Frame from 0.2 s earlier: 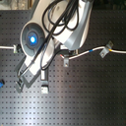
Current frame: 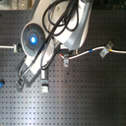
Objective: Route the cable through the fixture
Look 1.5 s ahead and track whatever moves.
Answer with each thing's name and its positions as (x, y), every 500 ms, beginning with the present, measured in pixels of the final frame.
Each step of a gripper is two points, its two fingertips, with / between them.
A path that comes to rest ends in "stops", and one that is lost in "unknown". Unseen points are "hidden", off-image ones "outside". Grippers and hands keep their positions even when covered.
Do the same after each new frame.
white cable with colored bands: (63, 57) (61, 55) (58, 53) (58, 52)
robot's right gripper: (50, 54)/(51, 53) (43, 47)/(44, 47) (38, 39)/(39, 38) (35, 37)/(36, 37)

